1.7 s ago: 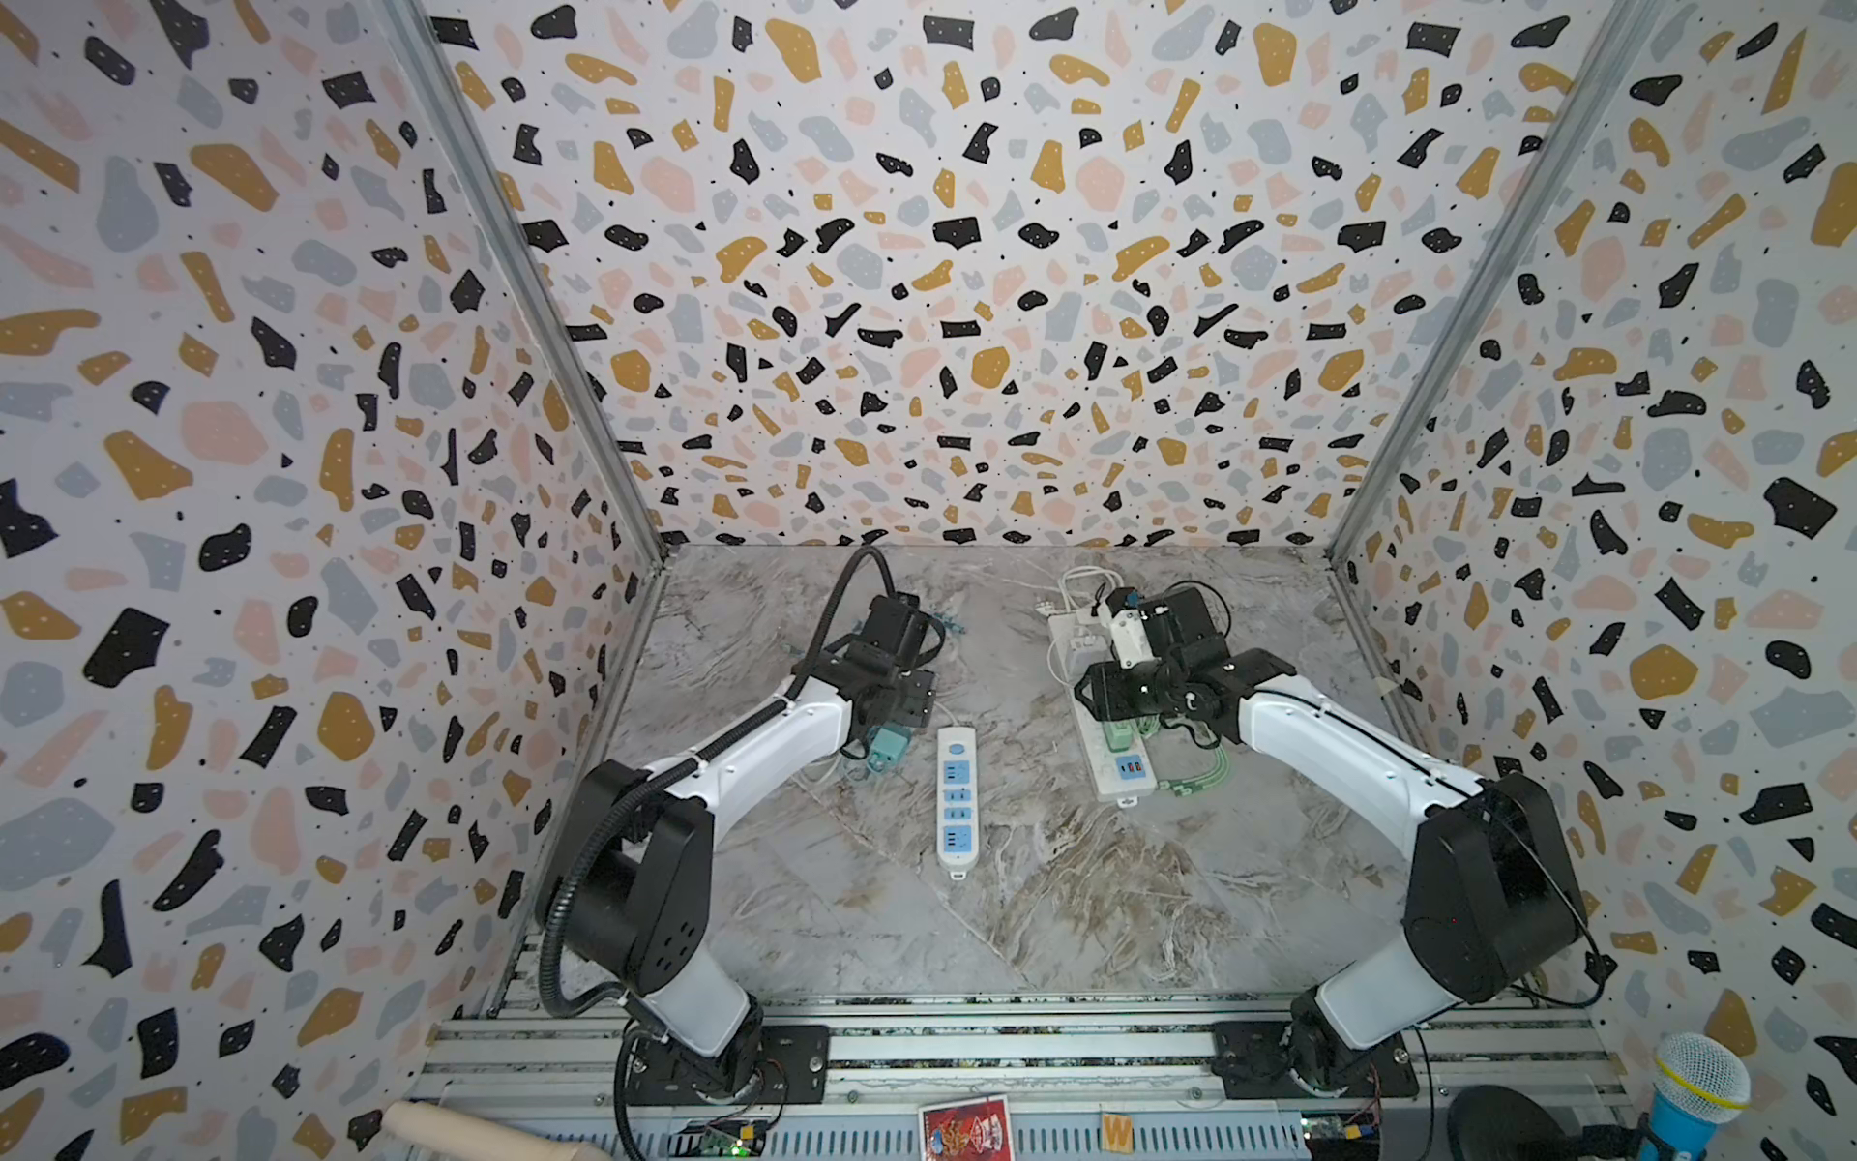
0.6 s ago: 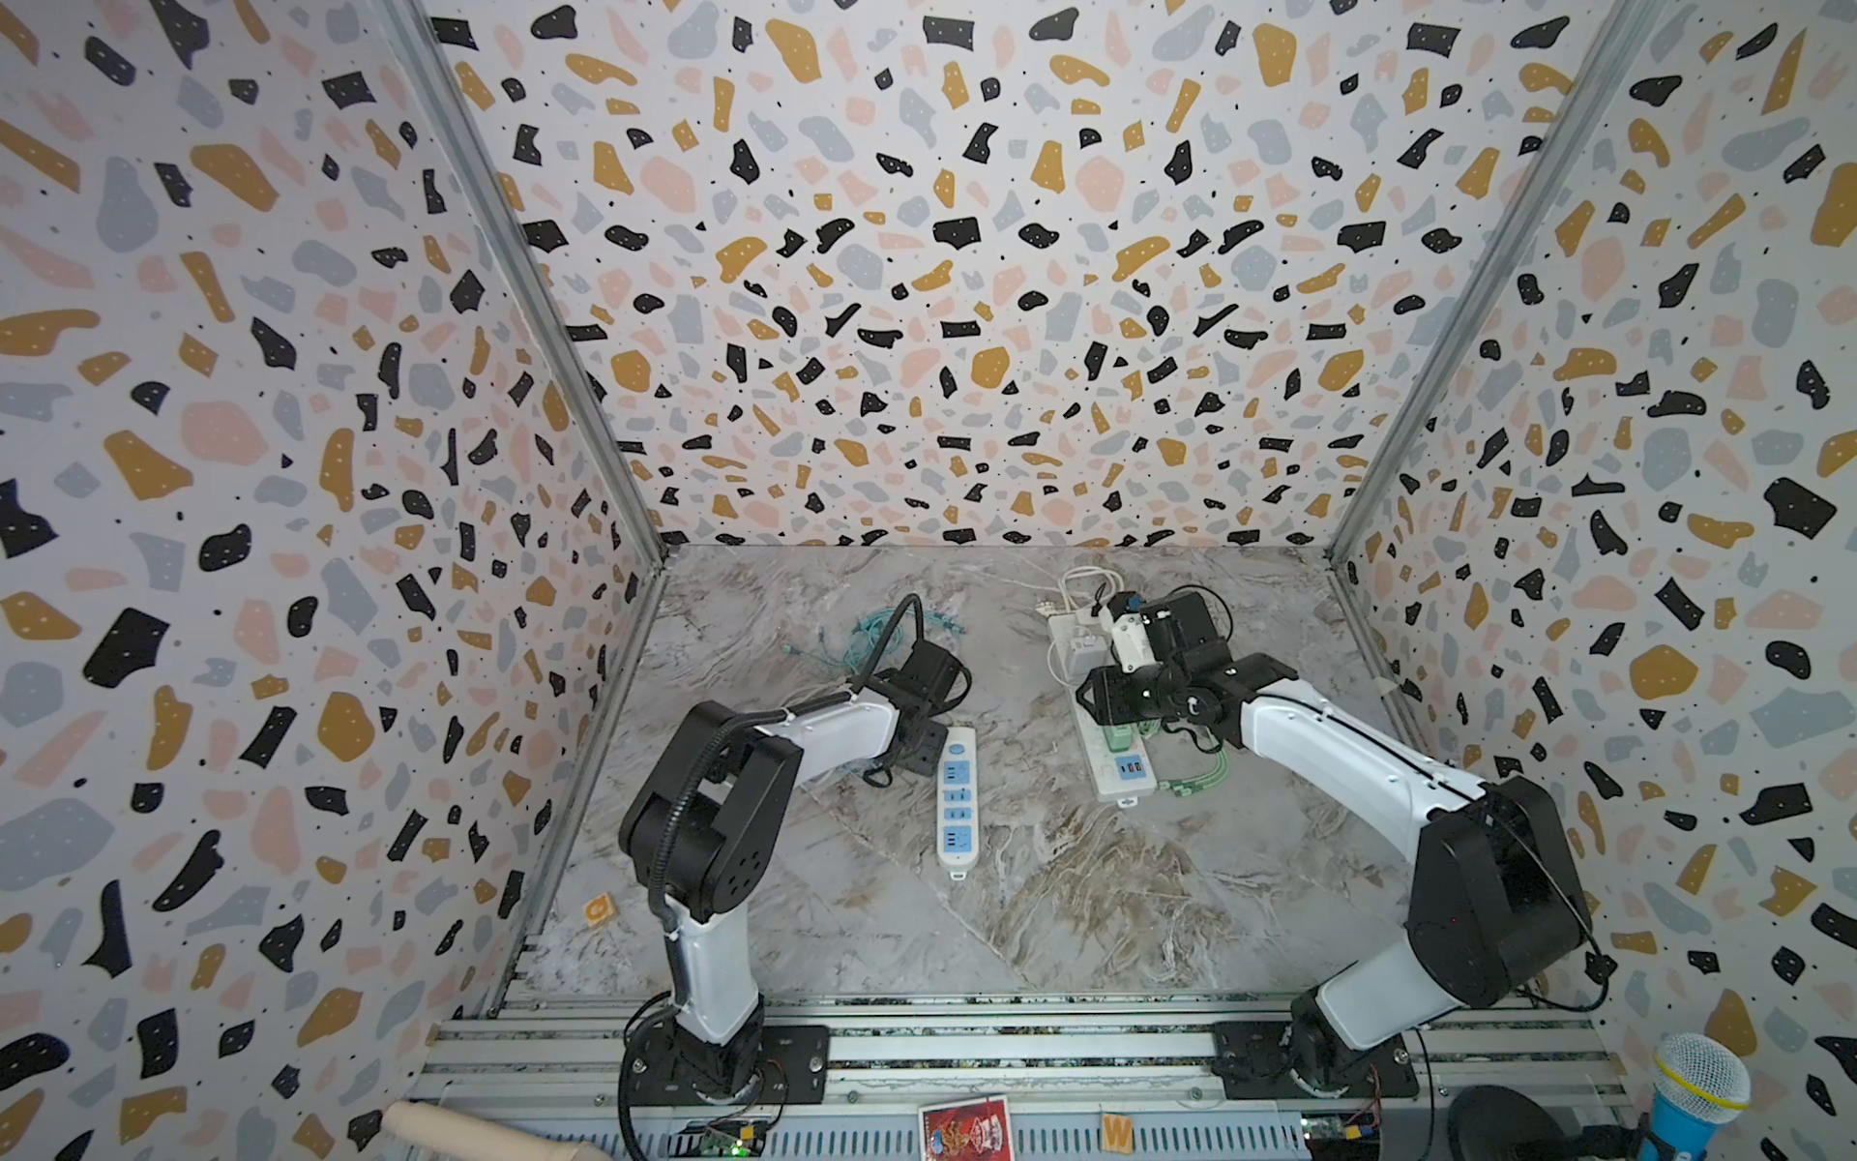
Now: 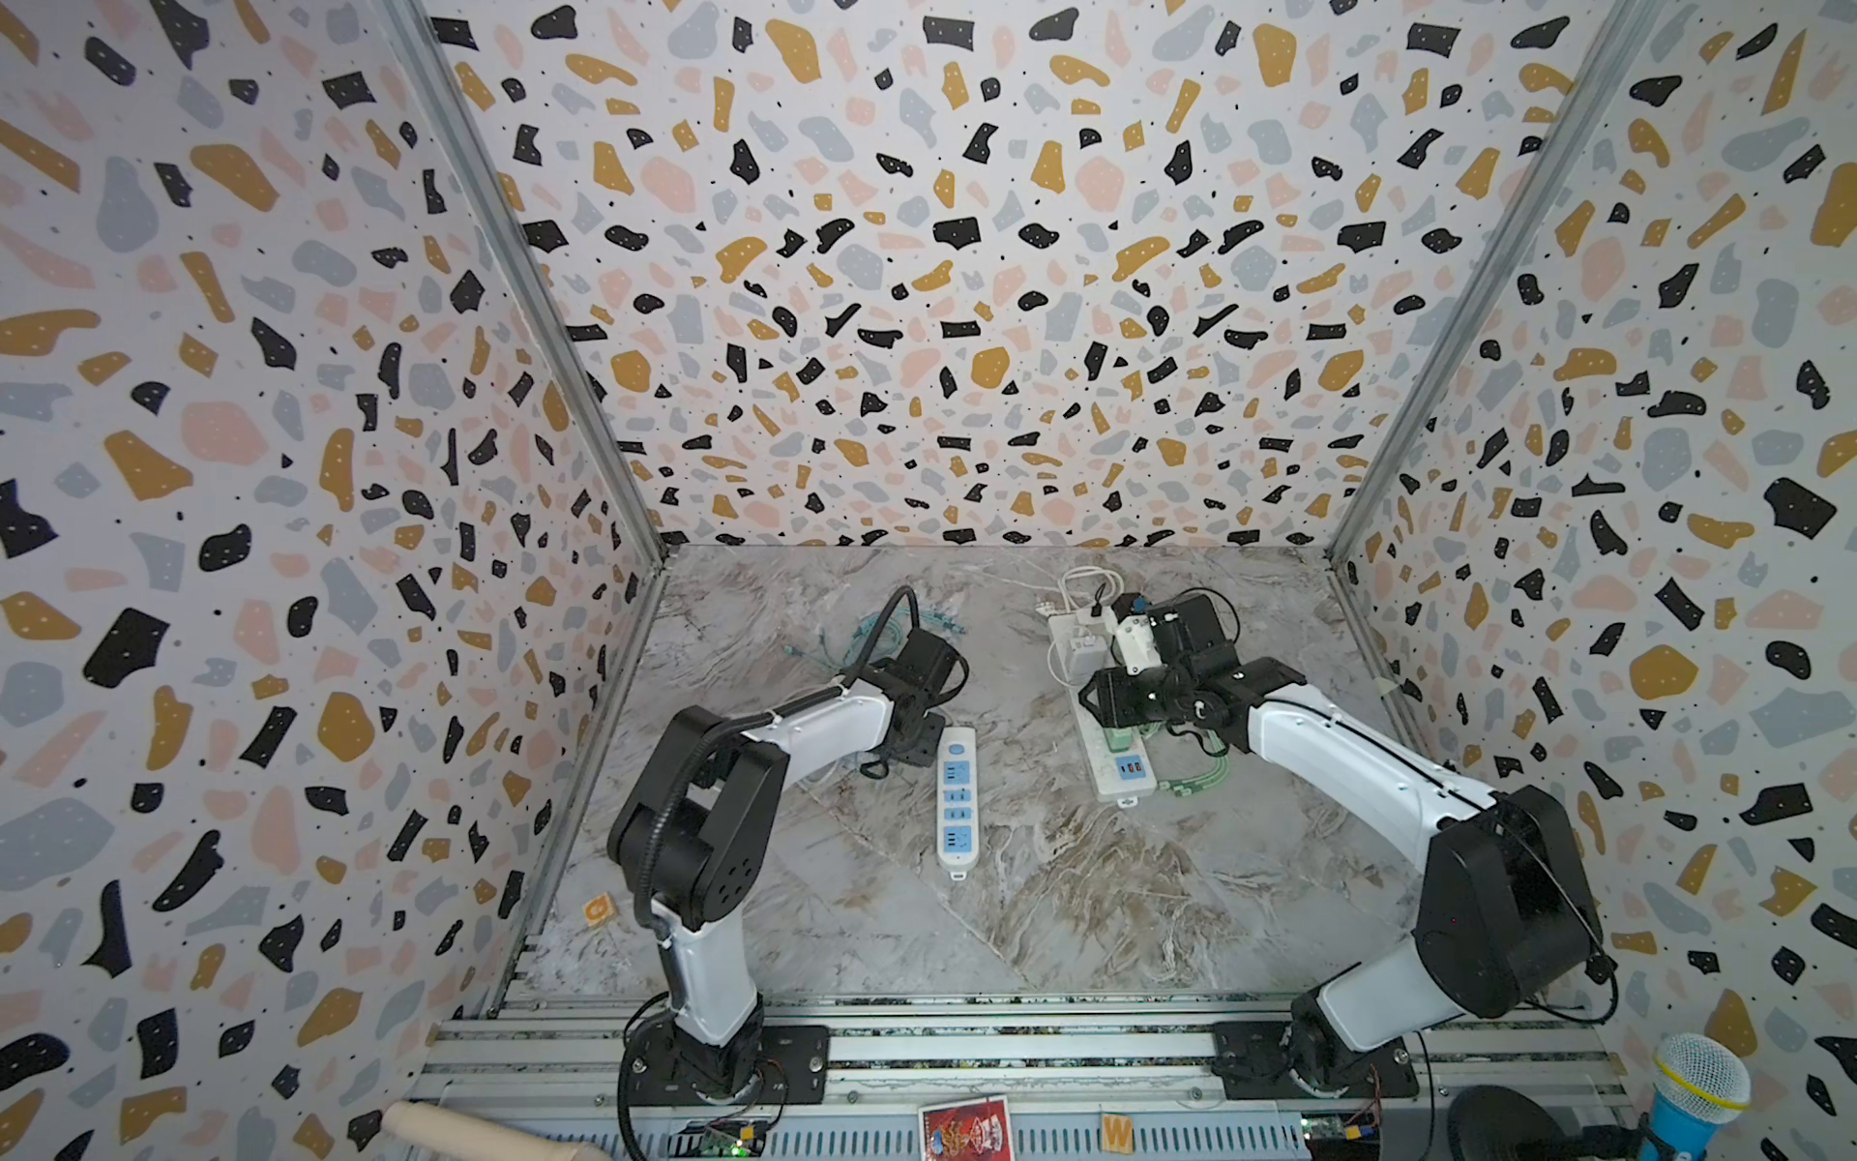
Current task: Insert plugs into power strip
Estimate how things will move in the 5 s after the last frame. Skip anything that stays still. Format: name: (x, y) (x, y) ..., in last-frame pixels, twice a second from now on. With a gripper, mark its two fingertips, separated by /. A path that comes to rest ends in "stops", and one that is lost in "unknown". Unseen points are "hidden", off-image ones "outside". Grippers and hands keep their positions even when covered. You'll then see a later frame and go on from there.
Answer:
white power strip with blue sockets: (957, 798) (973, 814) (986, 827) stops
robot's left gripper: (891, 737)/(916, 745) (972, 712)/(996, 719) (982, 724)/(1005, 735) (936, 670)/(962, 677) (922, 672)/(949, 680) (931, 743)/(956, 751) (935, 755)/(968, 765) (904, 744)/(959, 759) (891, 737)/(940, 746) (899, 740)/(932, 746) (903, 764)/(930, 768)
robot's right gripper: (1080, 697)/(1109, 693) (1076, 708)/(1102, 701) (1084, 721)/(1109, 713) (1079, 729)/(1106, 720) (1014, 780)/(1039, 766) (995, 761)/(1020, 749) (1003, 756)/(1029, 745) (1005, 755)/(1032, 744) (1007, 751)/(1034, 741) (1007, 749)/(1033, 739) (1023, 752)/(1049, 744)

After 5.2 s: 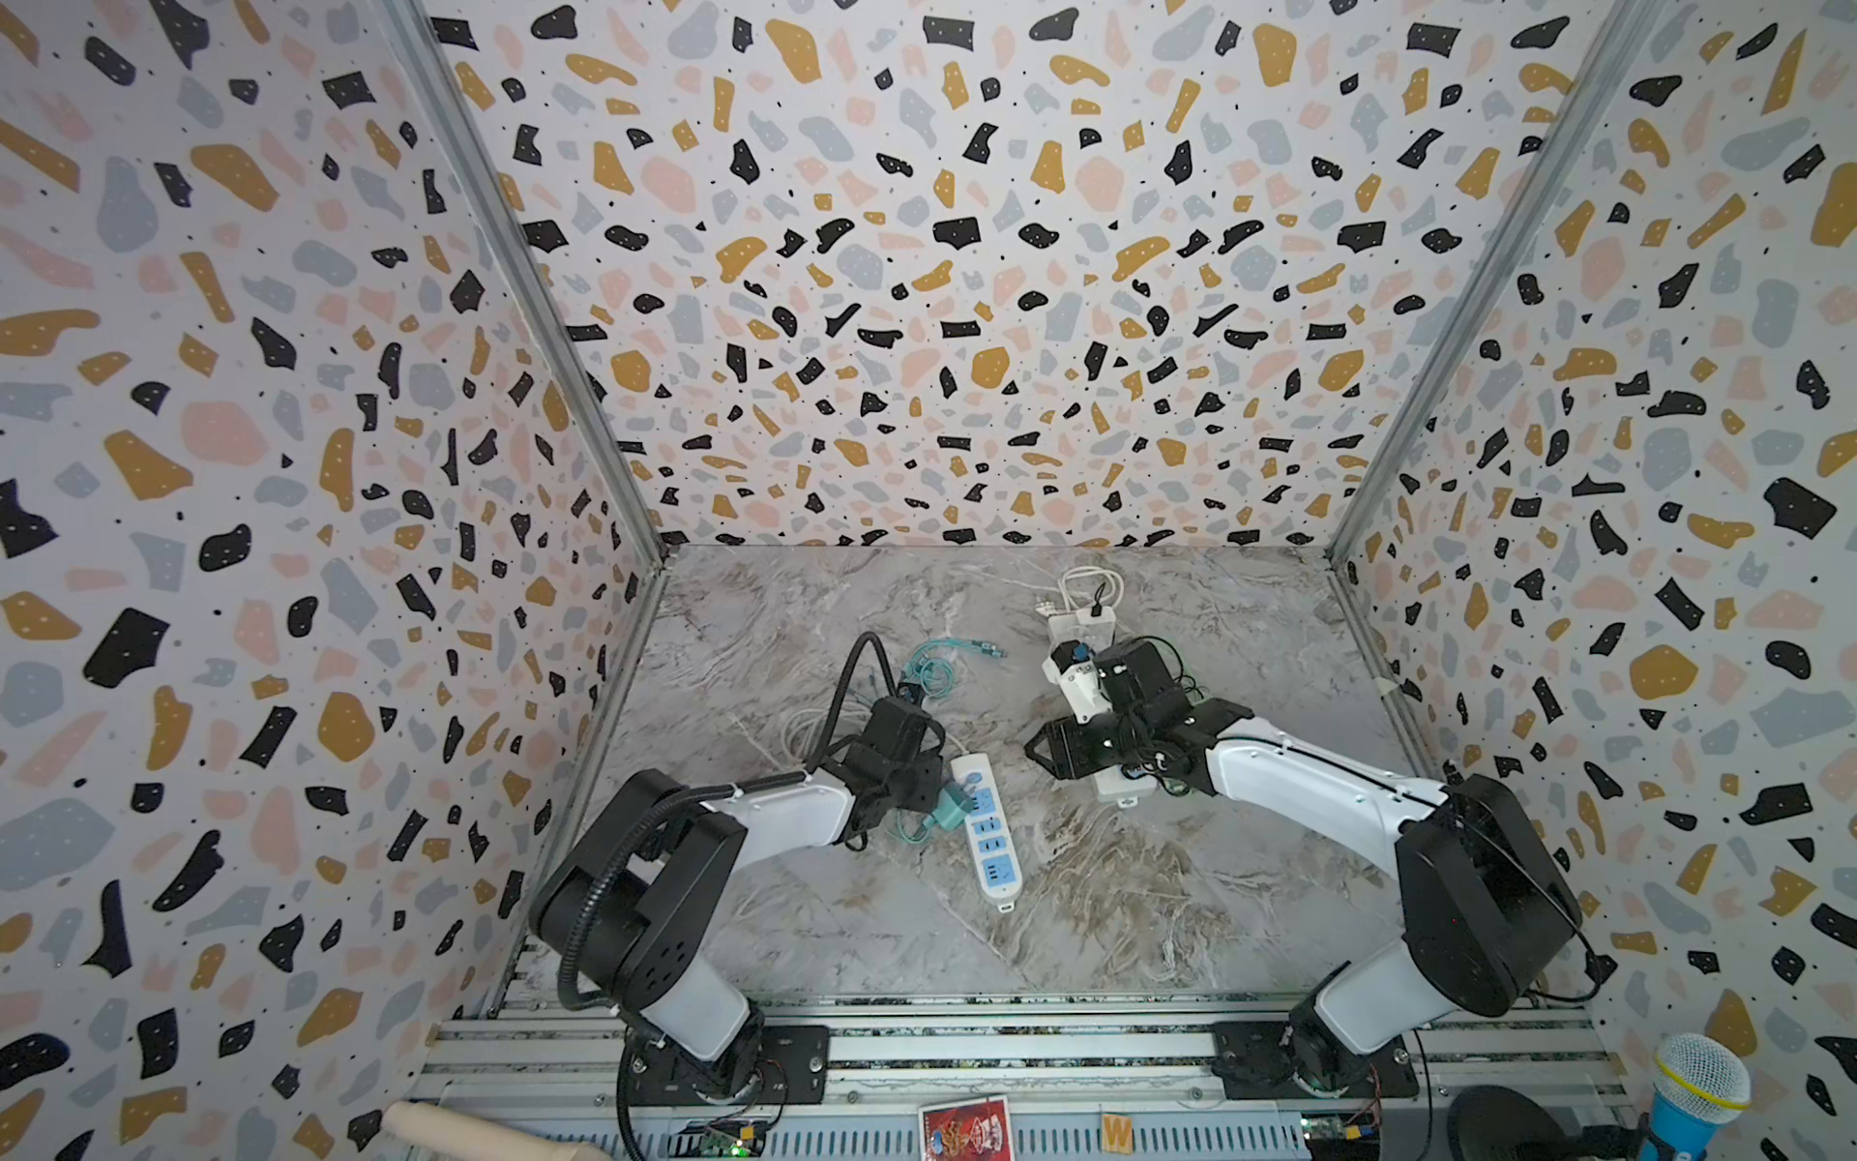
teal plug: hidden hidden hidden (978, 700) (990, 612) (994, 624) hidden hidden hidden hidden (967, 813)
teal plug: (946, 810) (930, 824) (926, 808) (940, 784) (930, 774) (928, 772) hidden hidden hidden hidden (928, 772)
robot's left gripper: (899, 768)/(935, 774) (899, 770)/(933, 776) (920, 727)/(947, 733) (968, 702)/(992, 712) (980, 609)/(1004, 620) (1004, 619)/(1024, 631) (964, 703)/(988, 710) (966, 787)/(992, 799) (955, 794)/(998, 815) (955, 755)/(1013, 781) (872, 738)/(940, 745)
robot's right gripper: (1027, 750)/(1053, 742) (1027, 752)/(1053, 743) (1027, 750)/(1052, 741) (1021, 735)/(1044, 724) (1029, 723)/(1051, 710) (1049, 680)/(1075, 665) (1056, 675)/(1084, 660) (1052, 729)/(1079, 713) (1044, 789)/(1069, 770) (1015, 805)/(1043, 777) (964, 827)/(992, 788)

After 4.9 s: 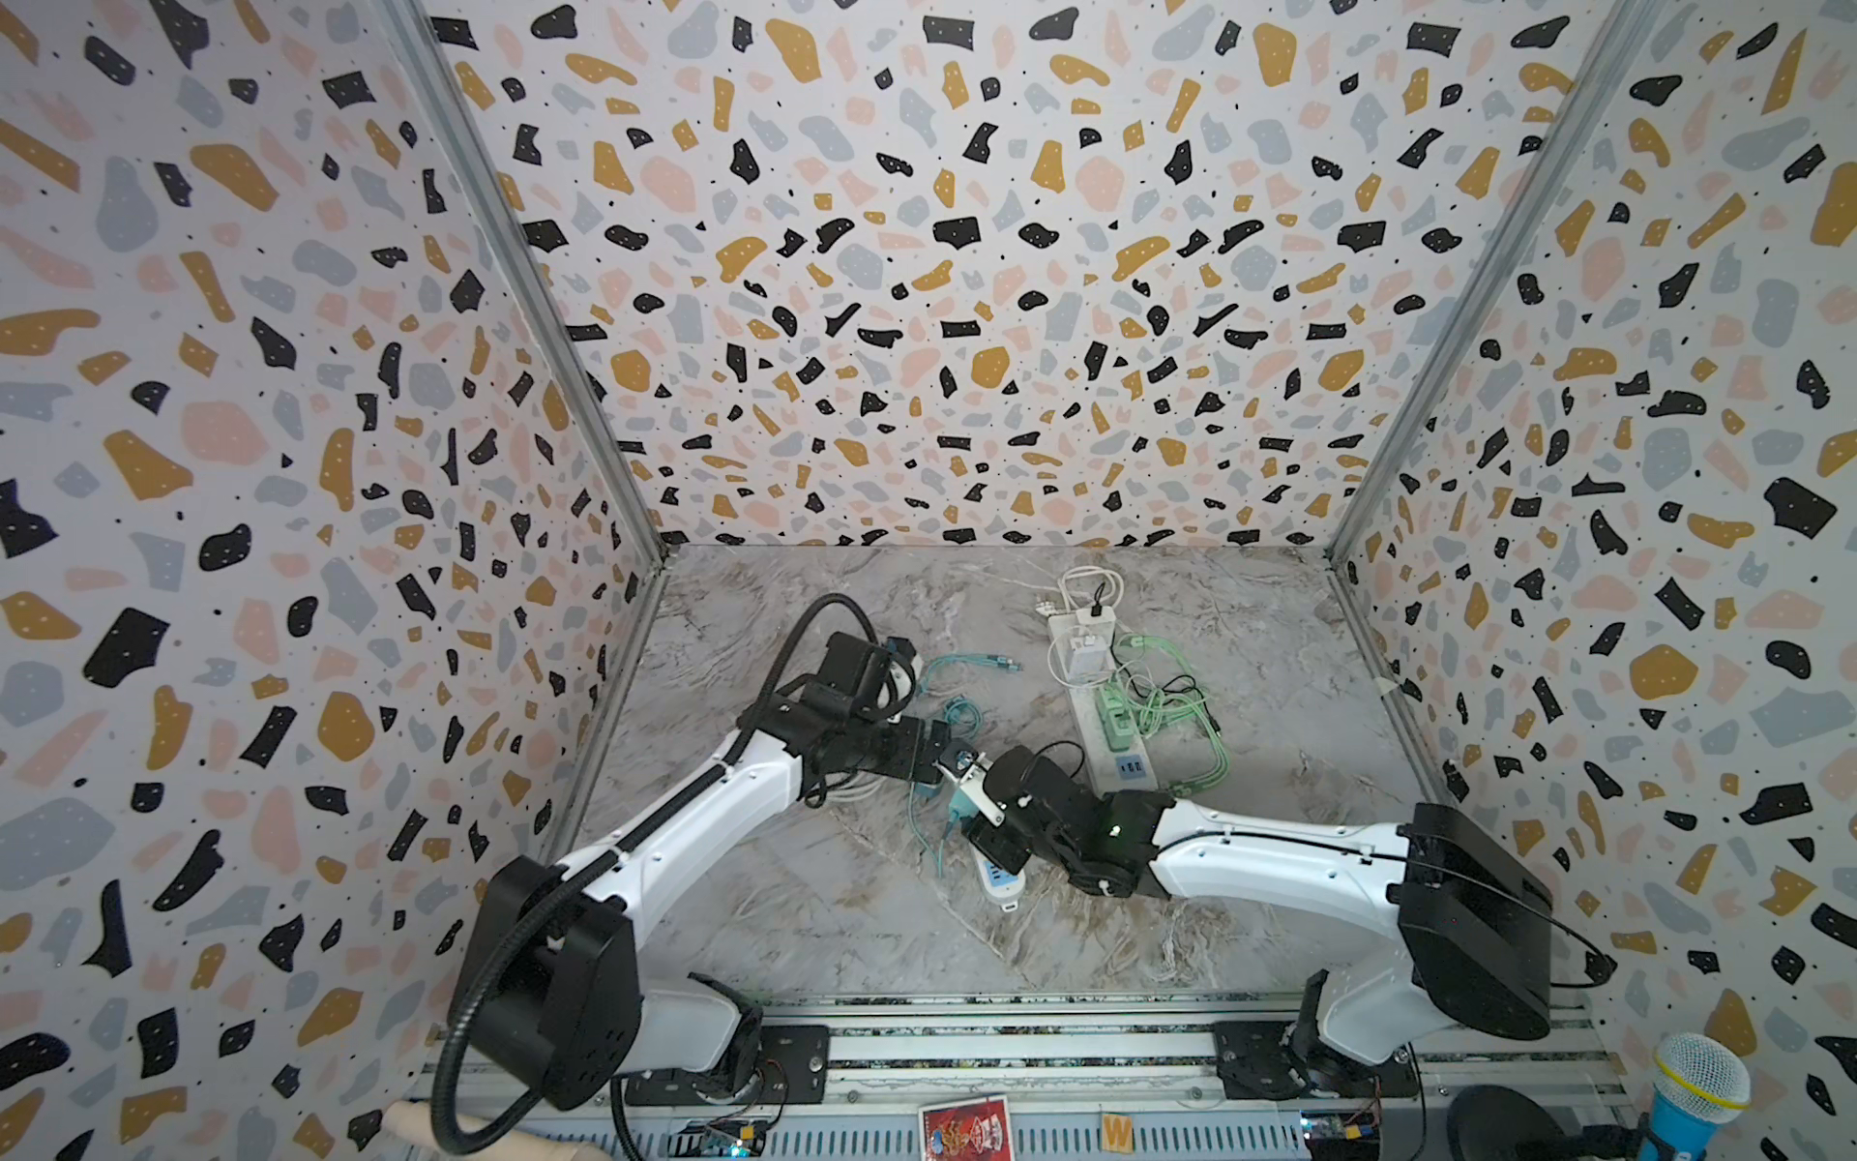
teal plug: (969, 813) (952, 815) (959, 806) (960, 797) (954, 797) (945, 798) (935, 798) (942, 793) (978, 784) (986, 798) (992, 793)
robot's left gripper: (886, 741)/(953, 753) (861, 718)/(928, 720) (841, 716)/(907, 713) (837, 713)/(903, 709) (837, 716)/(901, 711) (835, 722)/(898, 717) (835, 723)/(897, 718) (836, 727)/(896, 722) (839, 723)/(898, 725) (879, 747)/(934, 763) (919, 758)/(972, 779)
robot's right gripper: (967, 818)/(996, 780) (972, 851)/(996, 811) (963, 835)/(986, 795) (955, 829)/(976, 790) (956, 825)/(974, 786) (950, 812)/(966, 774) (943, 808)/(950, 788) (941, 805)/(949, 787) (968, 792)/(979, 775) (985, 828)/(995, 813) (988, 816)/(1000, 802)

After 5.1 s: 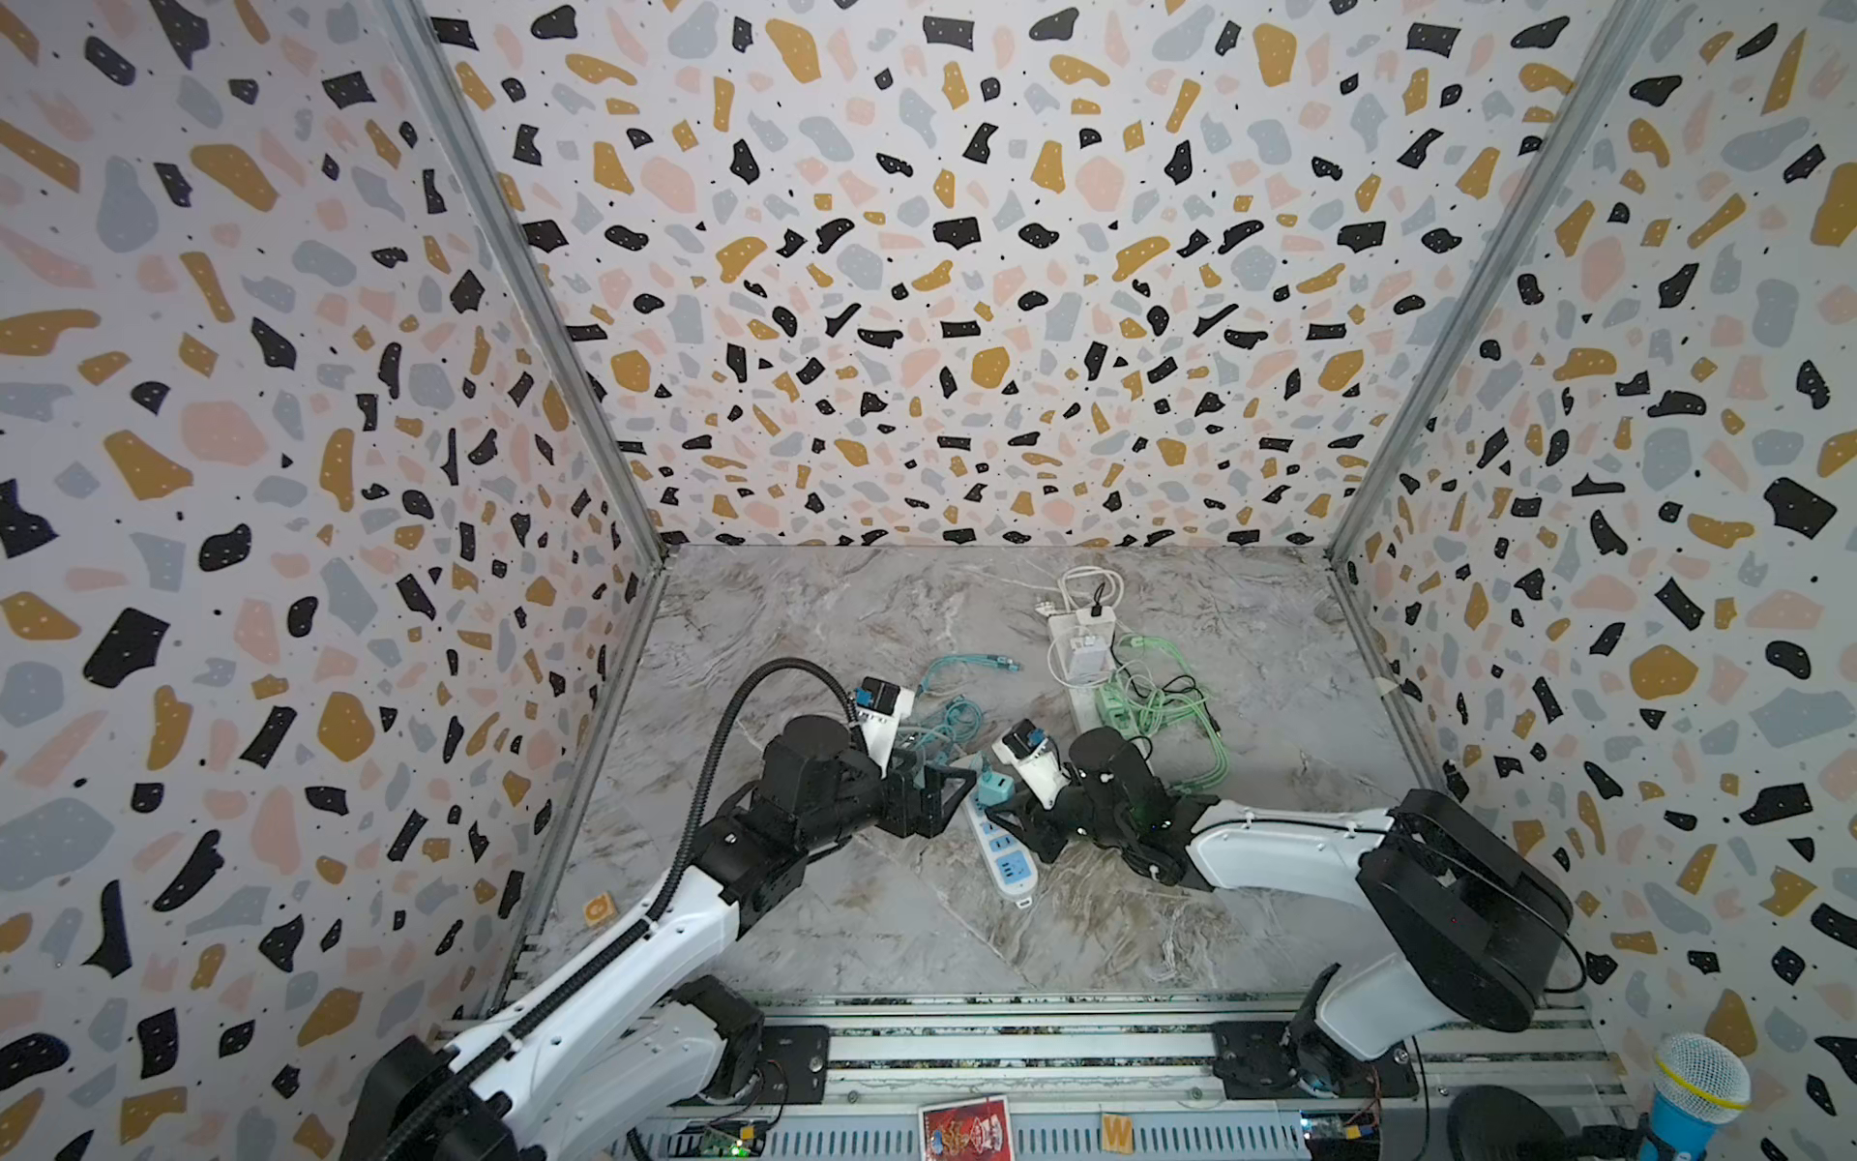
robot's left gripper: (917, 757)/(971, 776) (881, 731)/(944, 728) (867, 728)/(930, 721) (865, 727)/(928, 721) (867, 731)/(930, 727) (865, 731)/(928, 728) stops

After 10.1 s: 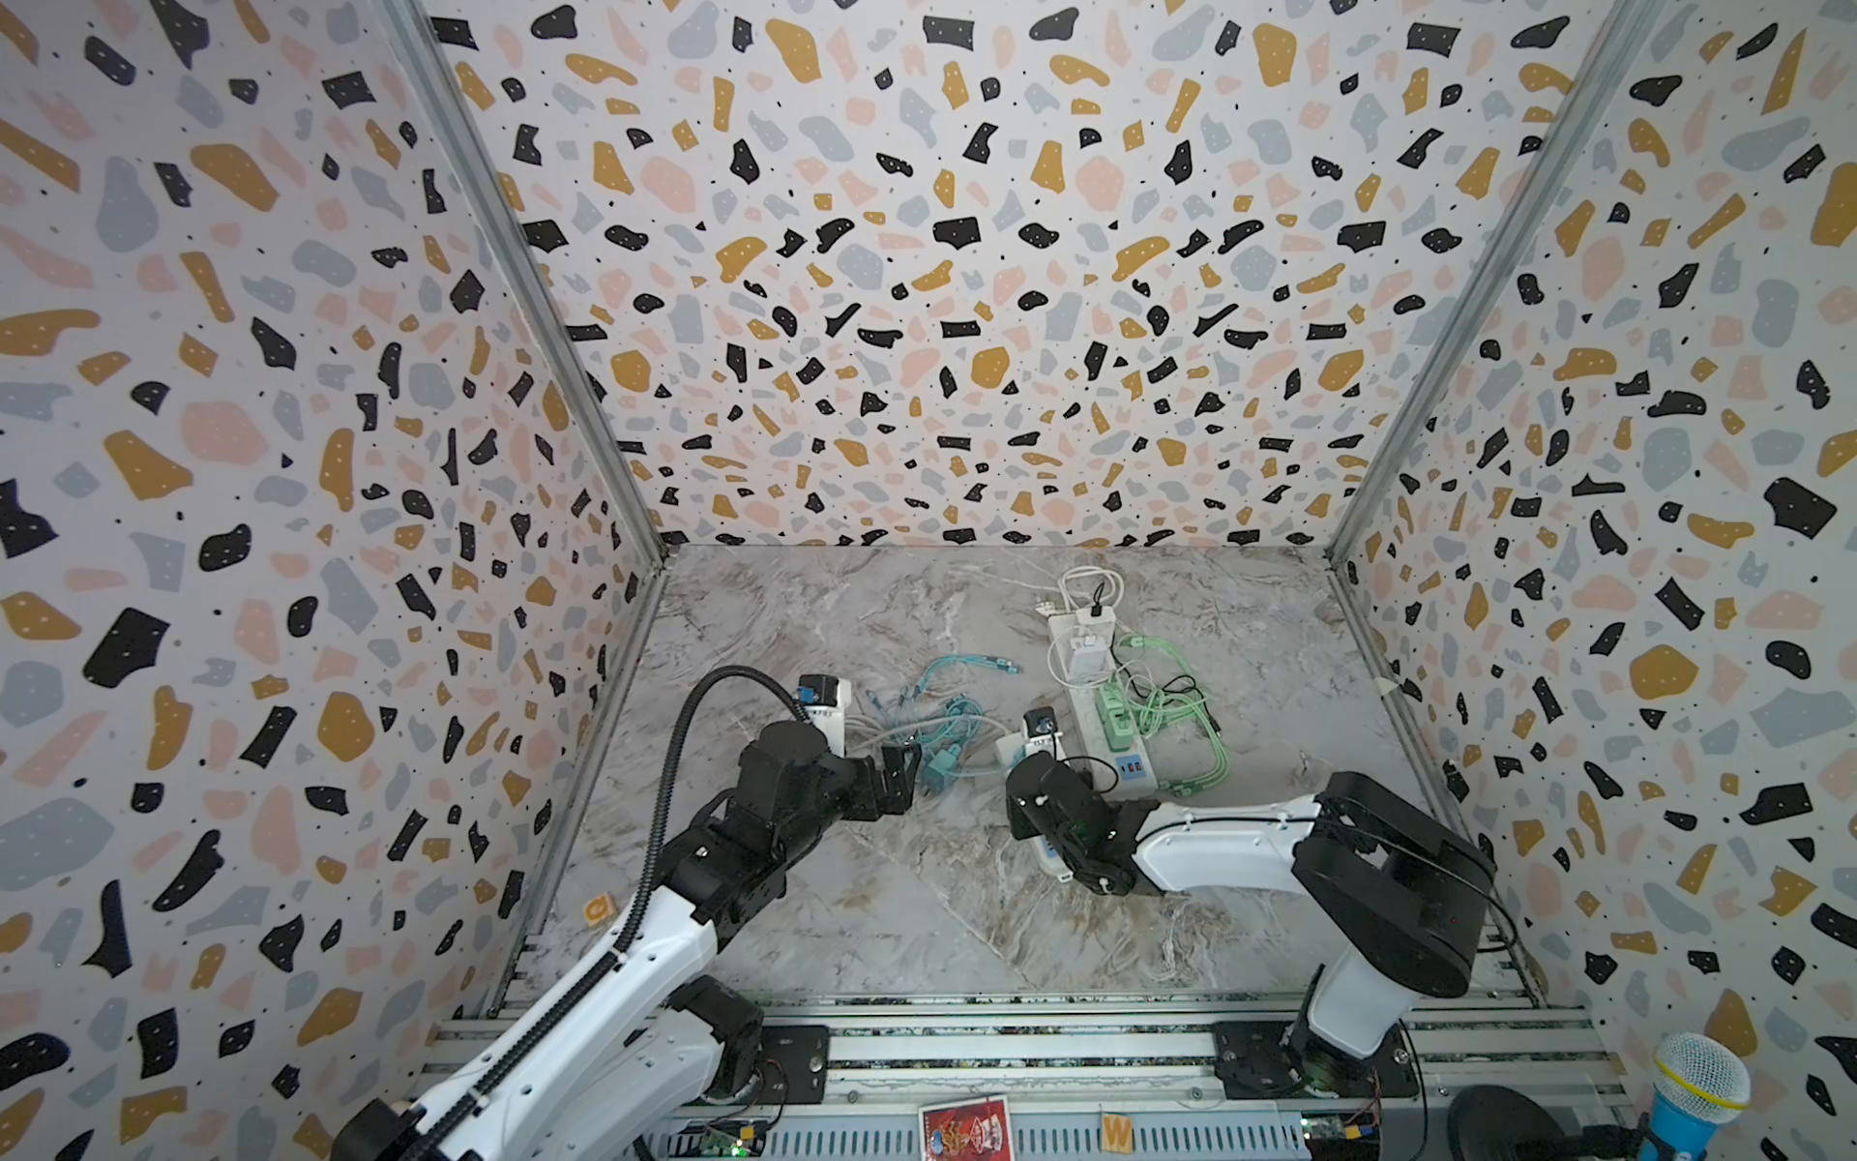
teal plug: (937, 763) (947, 763) (952, 763) hidden hidden hidden hidden (1007, 804) (1025, 827) (1048, 834) (1070, 835)
robot's left gripper: (845, 748)/(916, 749) (893, 783)/(959, 797) (921, 767)/(978, 789) (938, 766)/(986, 790) (945, 752)/(990, 776) (942, 764)/(977, 782) (960, 767)/(977, 775) (991, 810)/(1005, 819) (1019, 841)/(1031, 849) (1084, 844)/(1094, 856) (1096, 838)/(1105, 847)
robot's right gripper: (1021, 775)/(1039, 771) (1033, 745)/(1051, 742) (1029, 752)/(1049, 747) (1026, 759)/(1055, 752) (1057, 777)/(1087, 770) (1075, 765)/(1106, 761) (1081, 773)/(1111, 768) (1061, 800)/(1084, 791) (1059, 821)/(1078, 813) (1086, 829)/(1105, 826) (1101, 829)/(1114, 825)

